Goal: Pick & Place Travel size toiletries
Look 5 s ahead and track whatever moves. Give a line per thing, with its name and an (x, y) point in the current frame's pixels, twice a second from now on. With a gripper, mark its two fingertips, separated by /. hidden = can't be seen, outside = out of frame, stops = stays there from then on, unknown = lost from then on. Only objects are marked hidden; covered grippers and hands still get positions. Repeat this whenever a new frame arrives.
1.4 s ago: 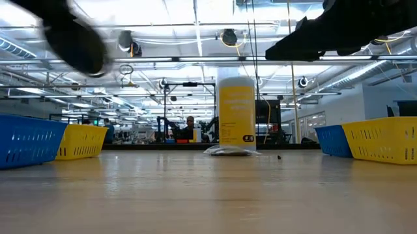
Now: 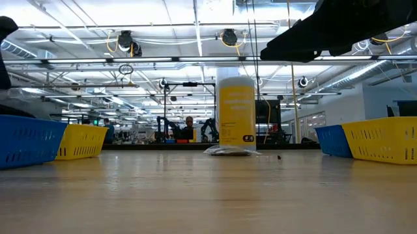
dark oval item in clear bag: (231, 151) (231, 151) (231, 151) (231, 151) (232, 151) (233, 150) (225, 132) (210, 105) (190, 94) (110, 36) (6, 89)
robot's left gripper: (7, 91)/outside (41, 56)/(16, 50) (116, 55)/(111, 50) (175, 83)/(177, 80) (188, 108)/(190, 107) (189, 103)/(188, 103) (189, 66)/(175, 72) (205, 87)/(200, 102) (195, 89)/(194, 90) outside (2, 65)/(1, 64)
robot's right gripper: (270, 44)/(263, 52) (272, 50)/(265, 58) (253, 83)/(251, 86) (230, 141)/(233, 132) (236, 151)/(235, 143) (242, 153)/(242, 152) (225, 116)/(225, 116) (216, 79)/(216, 79) (225, 81)/(223, 83) (258, 15)/(243, 30) (265, 24)/(250, 38)

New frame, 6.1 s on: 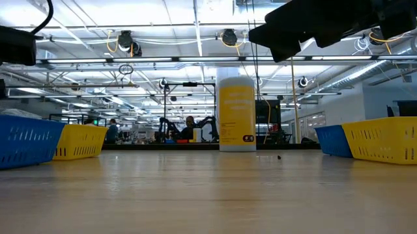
dark oval item in clear bag: (12, 118) (12, 118) hidden (3, 91) hidden hidden hidden hidden hidden hidden hidden
blue plastic basket: (23, 141) (23, 141) (23, 141) (13, 141) (8, 141) stops
robot's left gripper: outside (20, 106)/(10, 89) outside (14, 74)/(7, 70) outside outside (6, 107)/outside outside (49, 58)/(45, 56) (121, 34)/(120, 33) (144, 57)/(144, 56)
robot's right gripper: (266, 19)/(251, 33) (265, 17)/(250, 32) (265, 17)/(250, 32) (262, 32)/(249, 45) (262, 43)/(250, 55) (261, 43)/(249, 55) (261, 43)/(249, 55) (261, 43)/(250, 55) (278, 29)/(268, 41) (329, 21)/(328, 21) (339, 29)/(338, 29)

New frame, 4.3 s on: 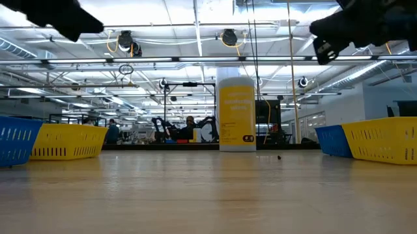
robot's left gripper: (104, 27)/(103, 25) (139, 41)/(139, 40) (136, 71)/(136, 71) (105, 62)/(104, 62) (95, 61)/(95, 61) (98, 60)/(97, 59) (97, 58)/(97, 57) (97, 58)/(97, 58) (99, 53)/(98, 52) stops
robot's right gripper: (312, 18)/(310, 20) (340, 26)/(339, 26) (335, 37)/(335, 37) (333, 39)/(333, 39) (333, 39)/(333, 39) (333, 38)/(333, 39) (333, 38)/(333, 39) (333, 38)/(333, 39) (333, 38)/(333, 39) (334, 37)/(334, 37) (333, 64)/(333, 64)

